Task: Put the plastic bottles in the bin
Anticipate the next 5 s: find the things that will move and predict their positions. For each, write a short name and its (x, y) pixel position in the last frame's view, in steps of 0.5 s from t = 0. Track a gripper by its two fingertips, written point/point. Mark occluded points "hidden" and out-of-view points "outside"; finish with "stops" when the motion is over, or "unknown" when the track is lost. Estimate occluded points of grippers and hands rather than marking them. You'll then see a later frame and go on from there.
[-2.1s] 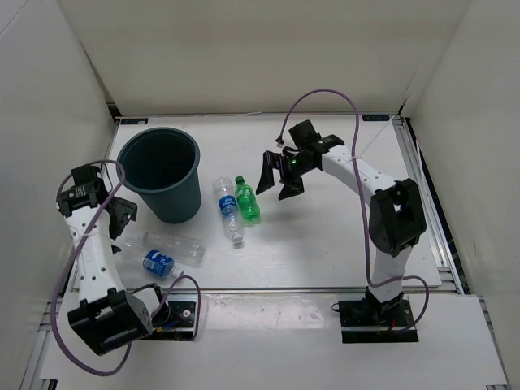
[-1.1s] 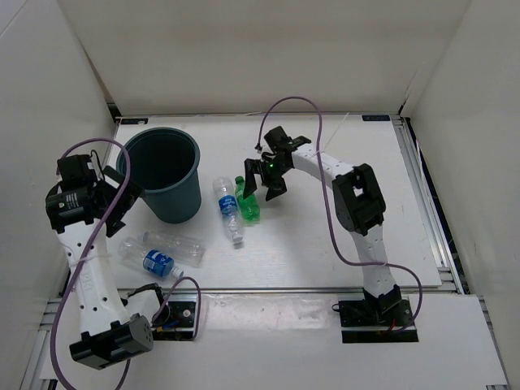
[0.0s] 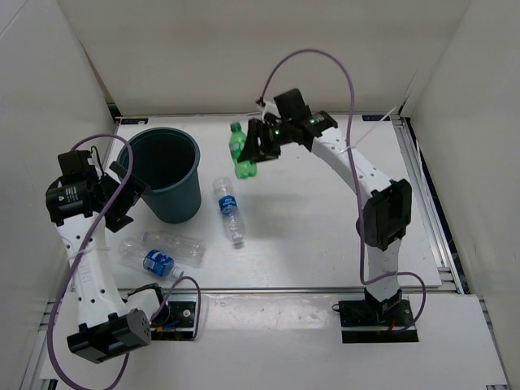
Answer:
green plastic bottle: (242, 152) (169, 140) hidden hidden hidden hidden hidden hidden hidden hidden hidden
slim bottle with blue label: (228, 210) (228, 210) (228, 210) (228, 210) (226, 211) (225, 211) (229, 193) (196, 119) (169, 136) (159, 167) (160, 159)
robot's left gripper: (132, 217)/(151, 192) (135, 214)/(156, 190) (134, 206)/(156, 184) (141, 209)/(161, 186) (155, 209)/(173, 186) (156, 206)/(174, 183) (147, 209)/(164, 186) (142, 215)/(160, 193) (154, 222)/(177, 202) (153, 237)/(176, 216) (154, 266)/(170, 240)
robot's right gripper: (238, 161)/(249, 162) (169, 148)/(178, 145) (170, 133)/(193, 119) (219, 171)/(241, 159) (214, 203)/(234, 197) (220, 213)/(235, 210) (233, 204)/(242, 202) (194, 112)/(203, 111) (168, 131)/(181, 129) (195, 127)/(217, 115) (211, 174)/(232, 163)

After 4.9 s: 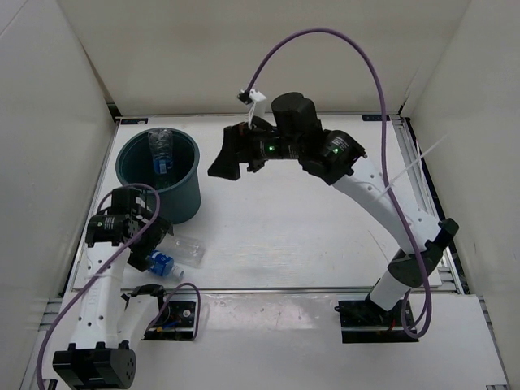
slim bottle with blue label: (162, 157) (151, 172) (151, 172) (151, 172) (151, 172) (153, 172) (152, 172) (152, 172) (157, 160) (160, 169) (161, 175)
wide bottle with blue label: (150, 258) (151, 260) (153, 262) (137, 215) (141, 151) (178, 159) (173, 163) (173, 163) (178, 152) stops
clear unlabelled bottle: (172, 247) (172, 247) (172, 248) (169, 253) (168, 256) (168, 254) (171, 253) (168, 253) (119, 169) (142, 142) (164, 144)
dark teal bin: (162, 174) (162, 174) (162, 174) (162, 174) (162, 174) (162, 174) (162, 174) (162, 174) (167, 165) stops
robot's left gripper: (153, 261)/(170, 235) (151, 279)/(163, 252) (159, 276)/(167, 258) (140, 225)/(147, 205) (131, 158)/(147, 136) (108, 210)/(121, 178) (162, 256)/(171, 228) (171, 264)/(177, 243) (115, 175)/(121, 156) (126, 145)/(138, 128) (124, 146)/(148, 123)
robot's right gripper: (209, 170)/(230, 158) (234, 194)/(253, 181) (242, 199)/(262, 184) (244, 203)/(264, 190) (243, 194)/(263, 180) (253, 200)/(272, 187) (251, 202)/(269, 188) (254, 206)/(272, 191) (255, 204)/(273, 190) (255, 205)/(273, 190) (262, 206)/(280, 191)

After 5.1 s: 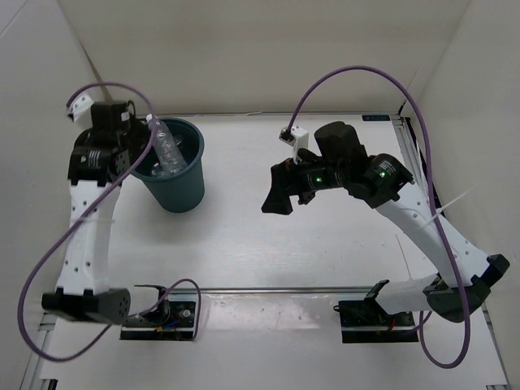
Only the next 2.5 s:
slim bottle with blue label: (161, 175) (160, 174) (160, 182) (163, 205) (169, 228) (170, 231)
wide bottle with blue label: (179, 155) (178, 156) (178, 163) (180, 180) (183, 199) (184, 200)
clear unlabelled bottle: (166, 146) (167, 144) (165, 153) (167, 177) (170, 199) (171, 205)
dark teal bin: (167, 163) (166, 164) (167, 172) (173, 192) (175, 211) (175, 212)
robot's left gripper: (117, 157)/(141, 133) (133, 203)/(152, 181) (142, 192)/(144, 190) (147, 216)/(149, 214) (148, 232)/(151, 227) (136, 242)/(155, 216)

